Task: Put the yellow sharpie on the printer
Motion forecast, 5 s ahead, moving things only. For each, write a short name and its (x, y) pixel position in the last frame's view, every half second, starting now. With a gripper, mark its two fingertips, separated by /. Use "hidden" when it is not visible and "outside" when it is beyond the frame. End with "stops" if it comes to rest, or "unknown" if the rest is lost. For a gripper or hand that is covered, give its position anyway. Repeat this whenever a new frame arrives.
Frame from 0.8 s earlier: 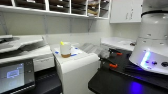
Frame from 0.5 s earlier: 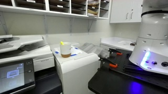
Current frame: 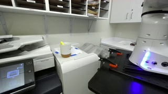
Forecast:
gripper: (81, 3)/outside (77, 19)/(71, 18) (75, 30)/(70, 31) (75, 30)/(70, 31) (75, 32)/(70, 33) (71, 37)/(67, 38) (69, 41)/(65, 43) (68, 44)/(64, 45) stops

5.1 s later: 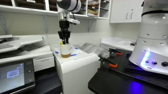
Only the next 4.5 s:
yellow sharpie: (64, 48) (64, 48) (64, 48) (64, 47) (63, 38) (68, 33) (78, 37) (80, 45) (76, 52) (73, 53)
gripper: (67, 43)/(64, 44) (66, 44)/(64, 45) (65, 46)/(63, 47) (63, 45)/(62, 46) (63, 38)/(62, 38) (67, 29)/(66, 29) (80, 36)/(78, 36) (81, 45)/(80, 45) (79, 45)/(75, 45) (74, 38)/(68, 39)

